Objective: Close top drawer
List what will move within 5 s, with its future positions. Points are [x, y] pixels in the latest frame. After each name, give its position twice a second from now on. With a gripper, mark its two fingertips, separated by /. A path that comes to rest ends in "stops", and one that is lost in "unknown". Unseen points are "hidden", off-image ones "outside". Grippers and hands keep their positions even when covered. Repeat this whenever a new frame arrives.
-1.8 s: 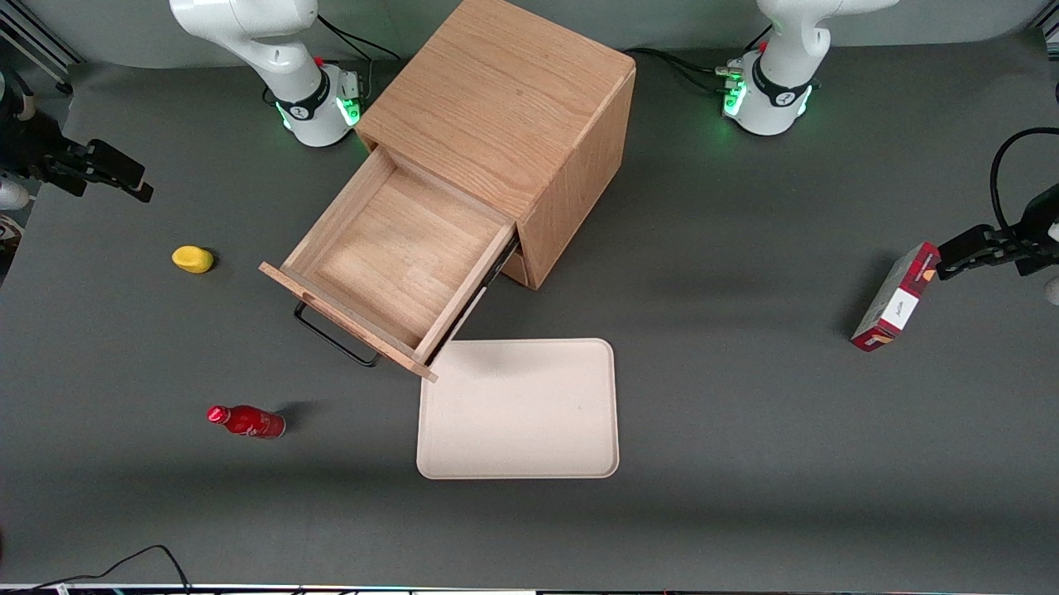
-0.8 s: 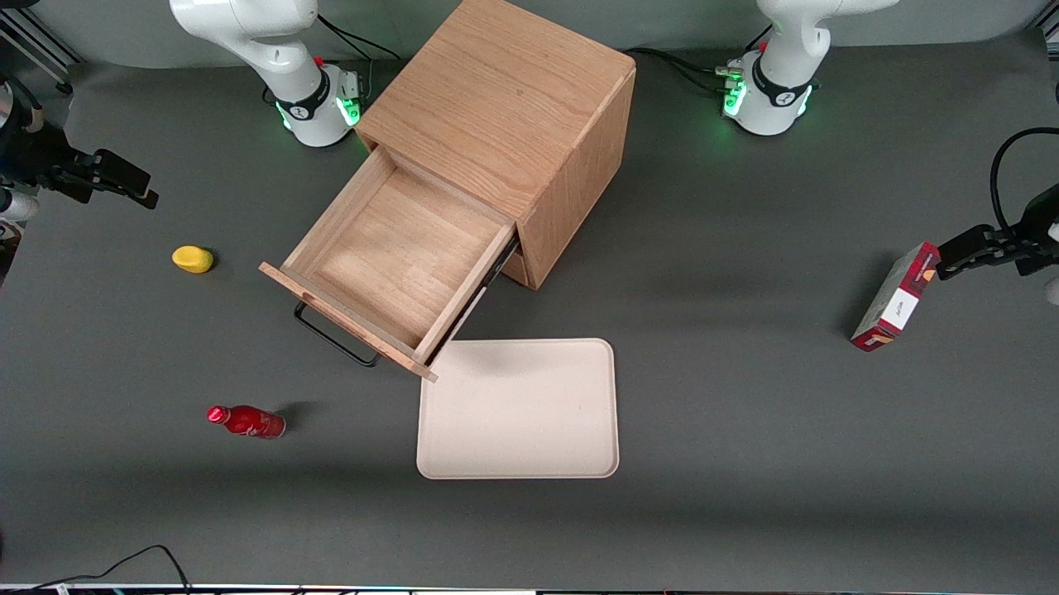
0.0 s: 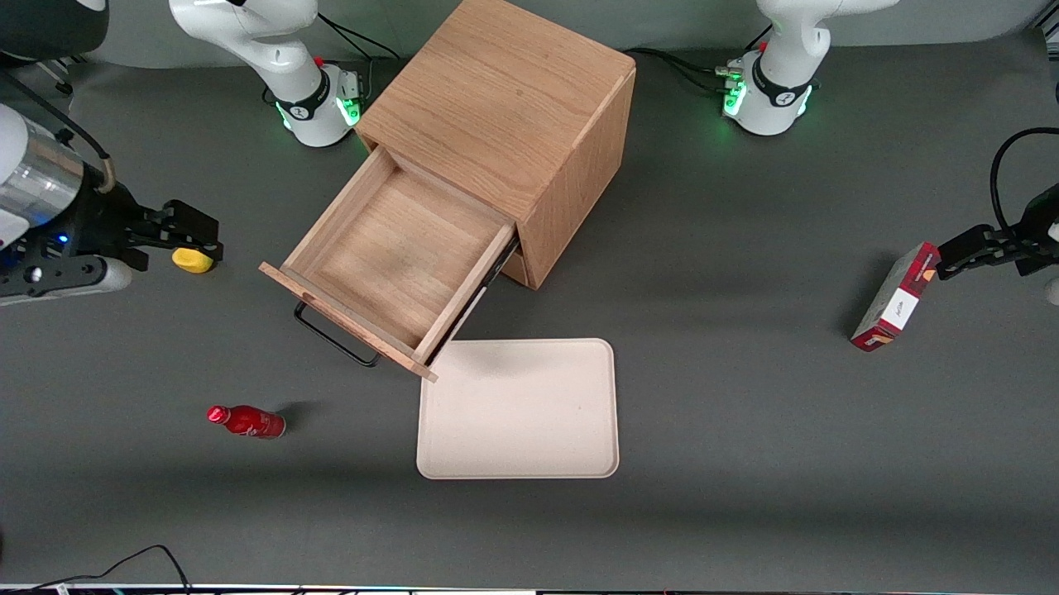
gripper: [149, 263]/[218, 253] [179, 256]/[247, 237] [193, 272]/[244, 221] [191, 293]/[234, 234] [181, 306]/[226, 247] [222, 352]/[260, 299] [276, 382]/[308, 335] [291, 376]/[320, 332] [304, 375]/[333, 334] [315, 370]/[346, 334] [316, 347]/[348, 311]

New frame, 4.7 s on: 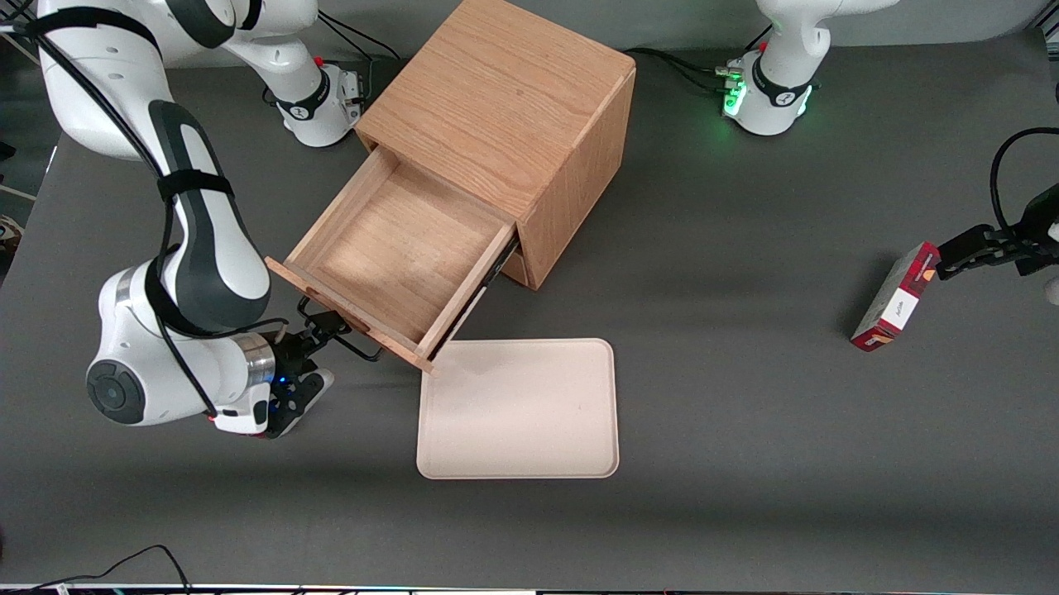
wooden top drawer: [402, 253] [415, 237] [431, 218] [439, 205] [449, 192] [458, 180] [471, 164] [480, 153] [485, 147] stops
gripper: [315, 363]/[347, 328] [319, 335]/[351, 300] [333, 313]/[365, 282] [341, 297]/[375, 268] [353, 285]/[386, 257] [361, 269]/[395, 243] [378, 252]/[413, 227] [396, 236]/[432, 212] [405, 226]/[441, 202] [402, 230]/[440, 204] [354, 208]/[402, 175]

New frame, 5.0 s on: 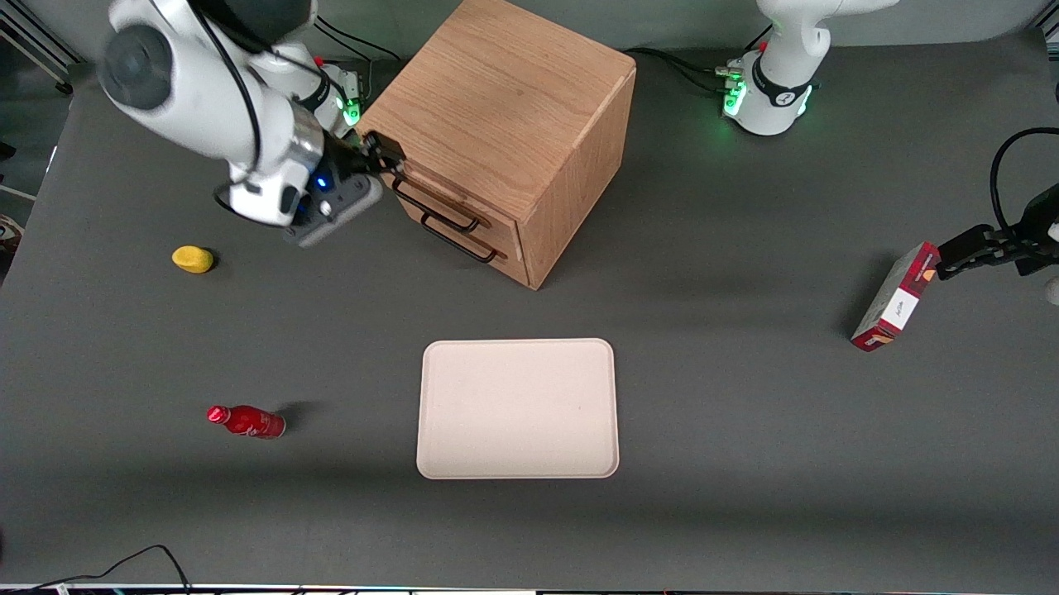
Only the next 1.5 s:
gripper: [355, 209]/[402, 176] [212, 93]/[282, 82] [81, 95]/[142, 101] [119, 152]/[176, 161]

